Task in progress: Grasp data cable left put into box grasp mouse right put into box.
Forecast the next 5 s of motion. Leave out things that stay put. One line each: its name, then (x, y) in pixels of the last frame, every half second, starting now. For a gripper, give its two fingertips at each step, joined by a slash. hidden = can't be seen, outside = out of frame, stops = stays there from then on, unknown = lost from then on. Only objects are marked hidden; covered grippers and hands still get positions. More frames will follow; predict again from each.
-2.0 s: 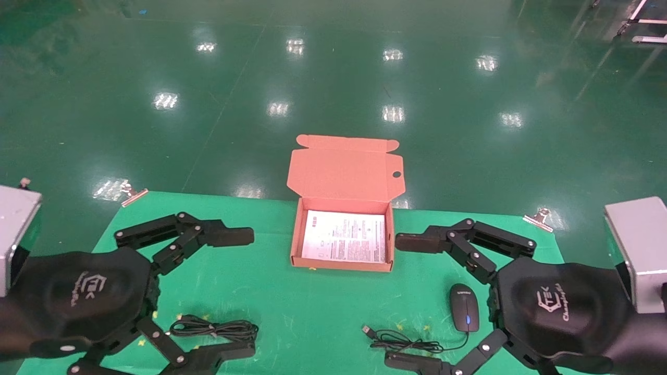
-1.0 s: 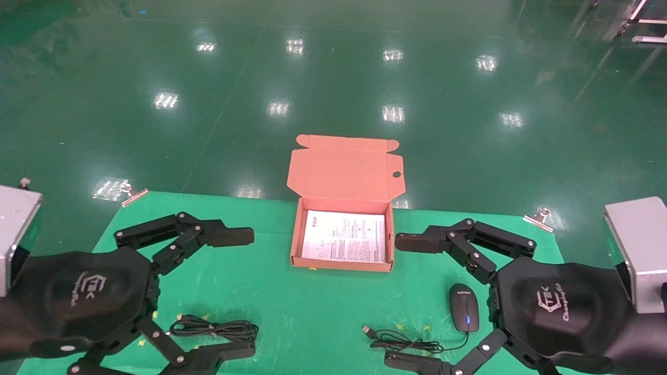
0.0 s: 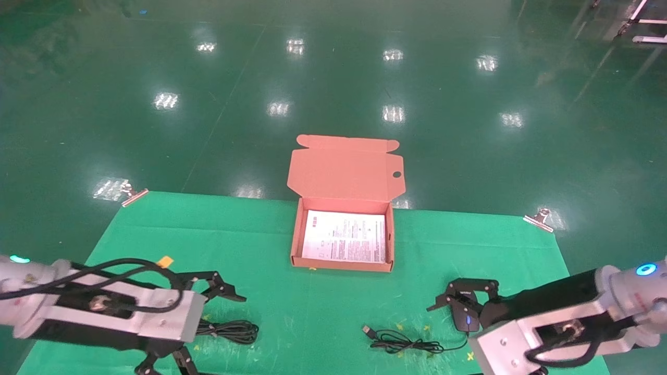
black coiled data cable: (214, 329) (214, 329) (214, 329) (214, 329) (214, 329) (214, 329) (214, 329) (216, 328) (213, 316) (205, 251) (228, 151)
black wired mouse: (464, 307) (464, 307) (464, 307) (464, 307) (464, 307) (464, 307) (464, 307) (464, 307) (466, 302) (465, 259) (408, 170)
robot's left gripper: outside/(247, 313) (205, 361)/(225, 310) (194, 363)/(211, 317) (202, 365)/(210, 321) (205, 357)/(208, 316) (206, 354)/(208, 316) (207, 350)/(209, 321) (209, 341)/(210, 329) (207, 324)/(208, 318) (195, 260)/(196, 255) (218, 175)/(218, 169)
robot's right gripper: outside/(428, 317) (482, 366)/(451, 320) (473, 368)/(446, 323) outside/(429, 332) (432, 367)/(418, 325) (430, 364)/(417, 324) (427, 359)/(417, 329) (422, 349)/(418, 337) (424, 328)/(424, 325) (446, 244)/(446, 242) (411, 133)/(411, 131)

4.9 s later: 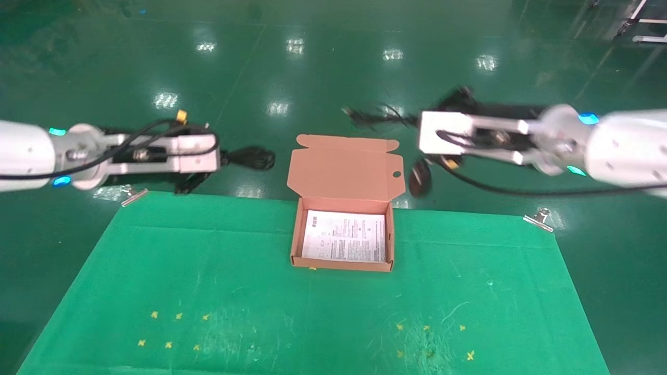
black coiled data cable: (223, 159) (249, 119) (236, 136) (223, 153) (208, 167) (208, 167) (211, 167) (224, 172) (253, 184) (305, 210) (331, 224)
black wired mouse: (420, 178) (361, 135) (355, 155) (349, 174) (340, 198) (332, 224) (338, 240) (338, 243) stops
robot's left gripper: (212, 190)/(212, 184) (237, 137)/(237, 131) (237, 130)/(236, 124) (220, 157)/(220, 152) (201, 172)/(201, 167) (199, 174)/(199, 168) (199, 174)/(199, 168) (201, 174)/(201, 169) (238, 188)/(238, 183) (291, 210)/(292, 206) (318, 222)/(319, 218)
robot's right gripper: (424, 153)/(424, 151) (364, 79)/(364, 76) (345, 76)/(345, 73) (337, 117)/(337, 115) (326, 151)/(326, 148) (318, 179)/(318, 177) (340, 205)/(341, 203) (349, 216)/(349, 214) (358, 218)/(359, 210) (406, 202)/(411, 181) (438, 201)/(447, 165)

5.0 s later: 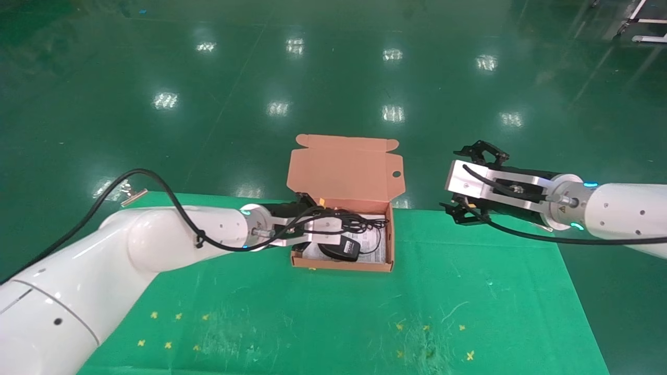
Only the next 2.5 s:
robot's left gripper: (318, 222)/(319, 218) (333, 224)/(333, 220) (335, 225)/(336, 219) (324, 205)/(324, 190) (293, 156)/(287, 125) (301, 199)/(286, 162)
robot's right gripper: (438, 201)/(447, 165) (447, 200)/(458, 159) (448, 198)/(460, 156) (451, 187)/(463, 144) (454, 179)/(462, 134) (432, 229)/(442, 184)

